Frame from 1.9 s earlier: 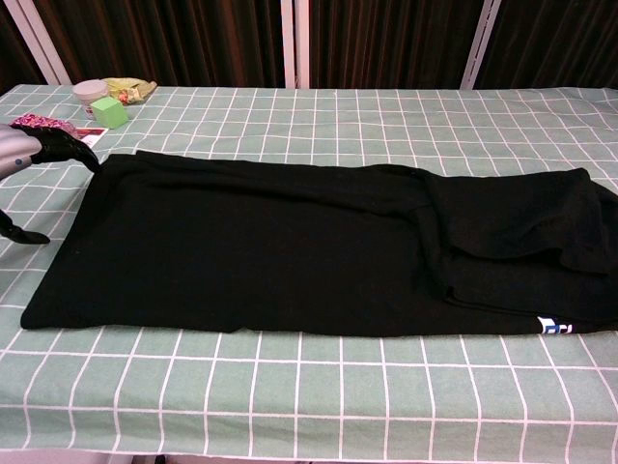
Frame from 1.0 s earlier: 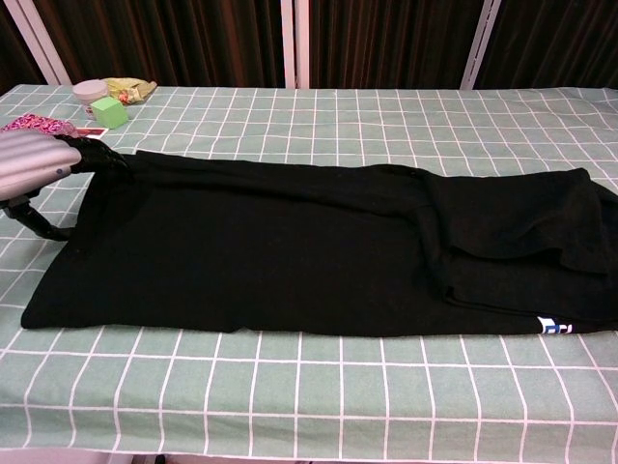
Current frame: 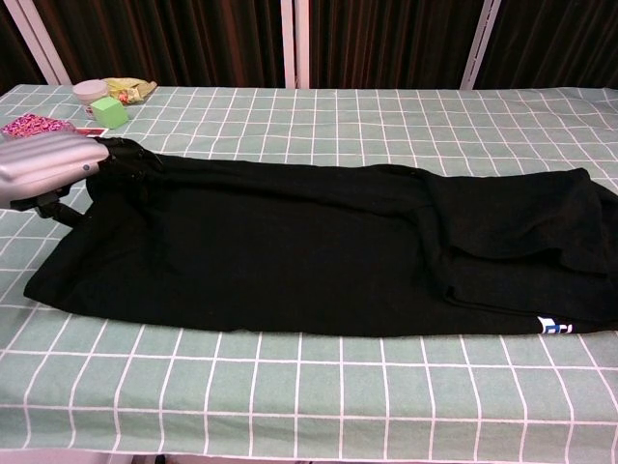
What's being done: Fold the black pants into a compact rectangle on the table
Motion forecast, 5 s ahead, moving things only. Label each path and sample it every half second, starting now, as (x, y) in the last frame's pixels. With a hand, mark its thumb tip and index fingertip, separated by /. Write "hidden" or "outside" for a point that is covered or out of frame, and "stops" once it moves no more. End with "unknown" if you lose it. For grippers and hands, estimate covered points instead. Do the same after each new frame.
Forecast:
black pants: (346, 246) (319, 247) (259, 247) (150, 244) (170, 239) (216, 228) (269, 234) (291, 243) (295, 246) (291, 247) (290, 247)
left robot hand: (111, 224)/(150, 193) (76, 221)/(113, 191) (0, 205)/(29, 182) outside (14, 79)/(43, 68) (145, 94)/(181, 82) (316, 146)/(347, 132) (372, 174)/(393, 160) (394, 184)/(421, 158) (335, 155)/(382, 73) (303, 229)/(358, 148)

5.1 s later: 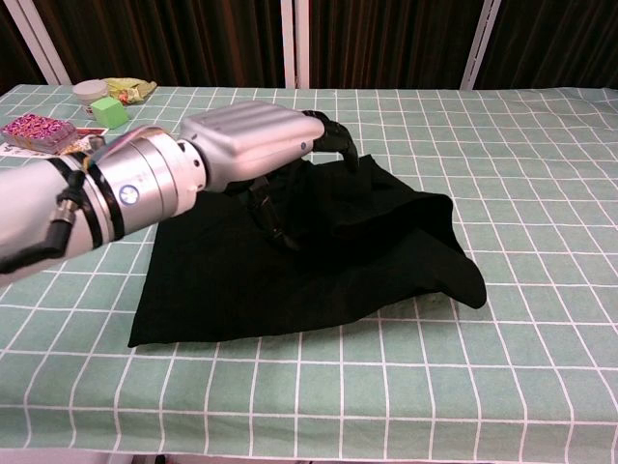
black pants: (290, 247) (290, 247) (301, 240) (300, 235) (301, 231) (301, 230) (300, 232) (299, 234) (303, 233) (323, 228) (333, 224)
left robot hand: (297, 248)/(354, 171) (343, 218)/(375, 184) (346, 143)/(367, 121) (356, 147)/(390, 107) (359, 146)/(396, 87) (353, 147)/(385, 82) (350, 145)/(378, 98) (345, 151)/(370, 96) (293, 159)/(324, 77) (198, 228)/(242, 145) (151, 260)/(200, 177)
right robot hand: outside outside outside outside outside outside outside outside (566, 162)/(491, 154) (483, 172)/(433, 164) (475, 196)/(428, 186)

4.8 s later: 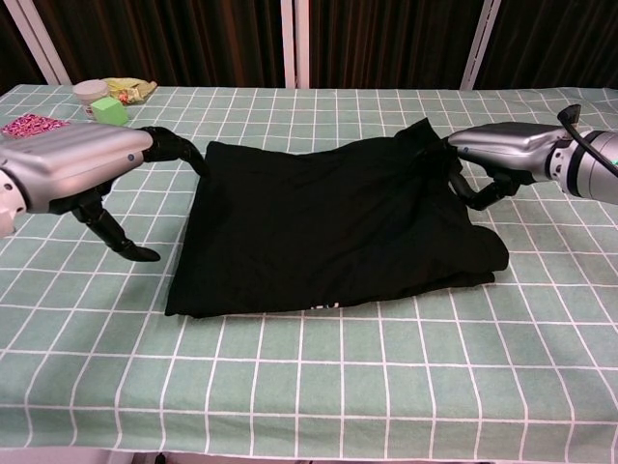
black pants: (333, 224) (333, 224) (338, 231) (339, 232) (339, 232) (340, 232) (309, 234) (165, 221) (130, 218) (171, 216) (202, 220)
left robot hand: (158, 258)/(207, 176) (139, 264)/(189, 179) (126, 252)/(176, 175) (144, 241)/(194, 178) (187, 245)/(240, 180) (208, 248)/(258, 187) (175, 239)/(218, 189) (33, 171)/(63, 142) (42, 116)/(75, 100) (137, 145)/(185, 126) (209, 179)/(259, 162)
right robot hand: (453, 174)/(412, 164) (509, 230)/(451, 218) (539, 261)/(469, 247) outside outside outside outside outside outside outside outside

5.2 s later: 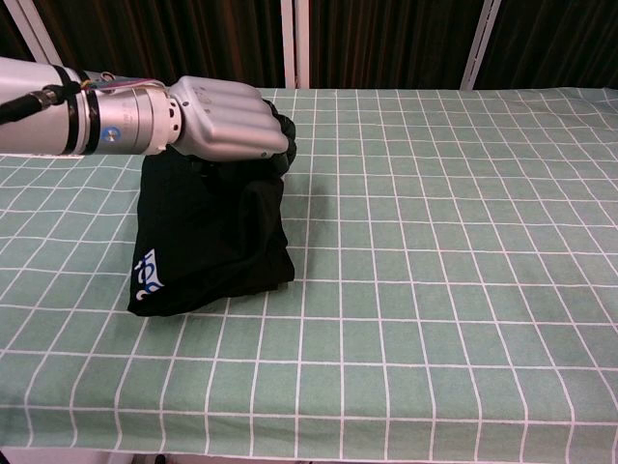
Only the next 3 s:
black pants: (210, 224) (214, 218) (214, 218) (221, 222) (233, 228) stops
left robot hand: (230, 188)/(275, 174) (198, 161)/(263, 79) (94, 164)/(143, 85) (77, 167)/(115, 94) (95, 166)/(135, 96) (111, 148)/(153, 81) outside
right robot hand: outside outside (506, 185)/(433, 162) (342, 241)/(281, 231) (381, 271)/(317, 259) (434, 210)/(360, 187) outside

